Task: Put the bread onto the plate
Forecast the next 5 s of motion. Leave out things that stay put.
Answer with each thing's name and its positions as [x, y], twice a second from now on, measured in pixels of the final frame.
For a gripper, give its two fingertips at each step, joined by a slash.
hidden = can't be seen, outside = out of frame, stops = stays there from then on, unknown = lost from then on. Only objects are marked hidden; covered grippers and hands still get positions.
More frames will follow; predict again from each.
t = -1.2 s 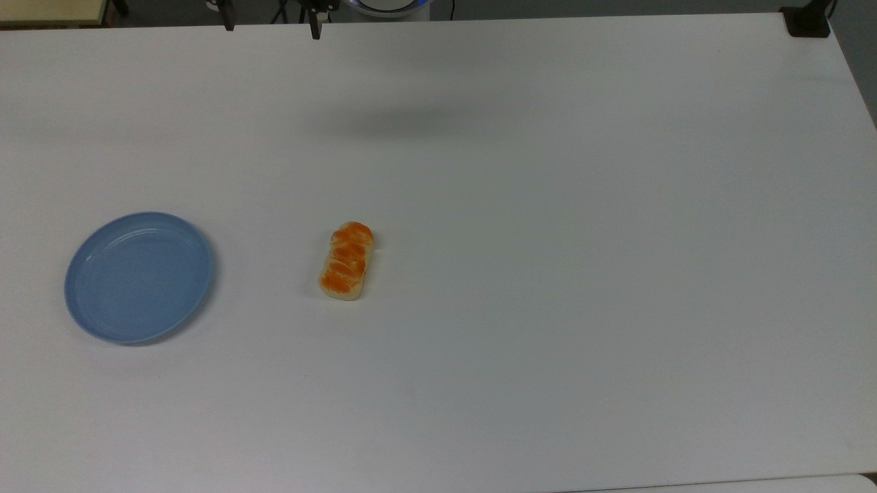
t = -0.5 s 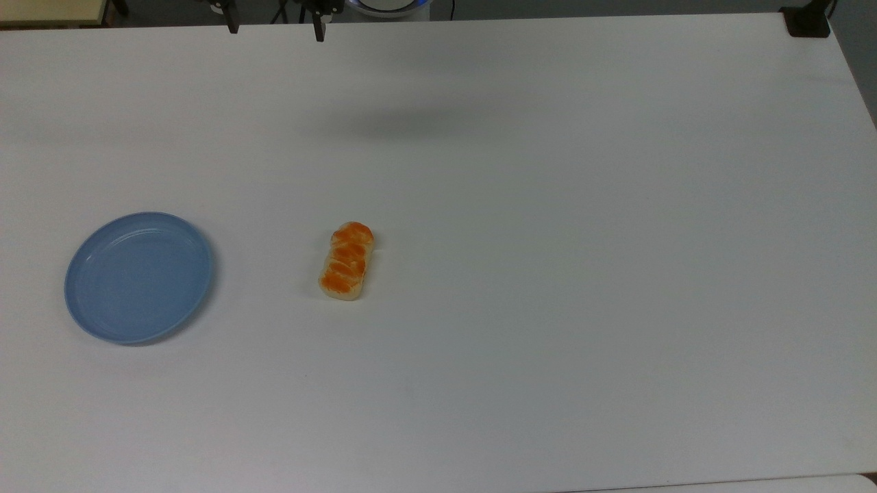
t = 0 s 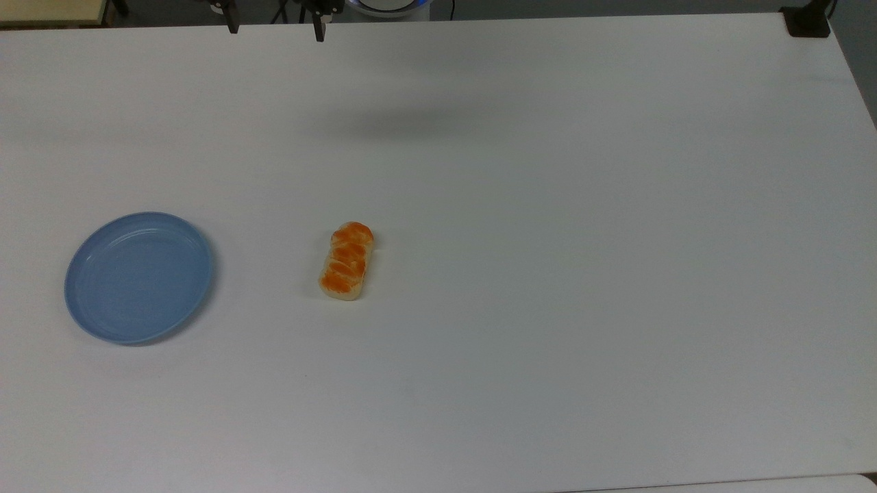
golden bread roll: [347, 260] [347, 260] [347, 260] [347, 260] [347, 260] [347, 260] [347, 260] [347, 260] [346, 262] [318, 256] [214, 221]
gripper: [239, 31]/[316, 37] [239, 31]/[316, 37] [245, 32]/[323, 37] [245, 37]/[322, 43] [247, 62]/[322, 70] [265, 156]/[336, 164] [306, 220]/[369, 235] [317, 241]/[376, 258] [324, 257]/[375, 271] [334, 269]/[346, 272] [209, 222]/[223, 224]

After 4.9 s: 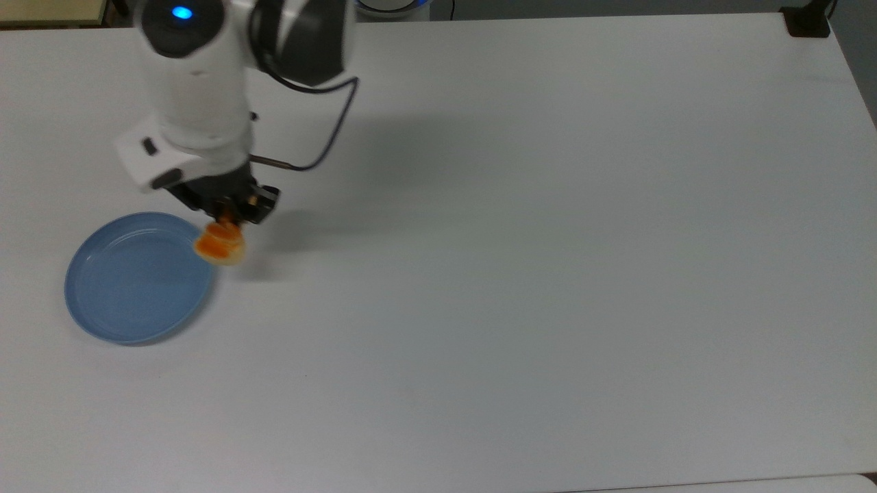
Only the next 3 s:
golden bread roll: [230, 227] [165, 227] [146, 254] [146, 264] stops
gripper: [227, 230]/[241, 233] [150, 210]/[165, 213] [140, 262]/[154, 265] [127, 263]/[163, 271] [109, 257]/[172, 271] [80, 169]/[146, 189] [134, 37]/[206, 55]

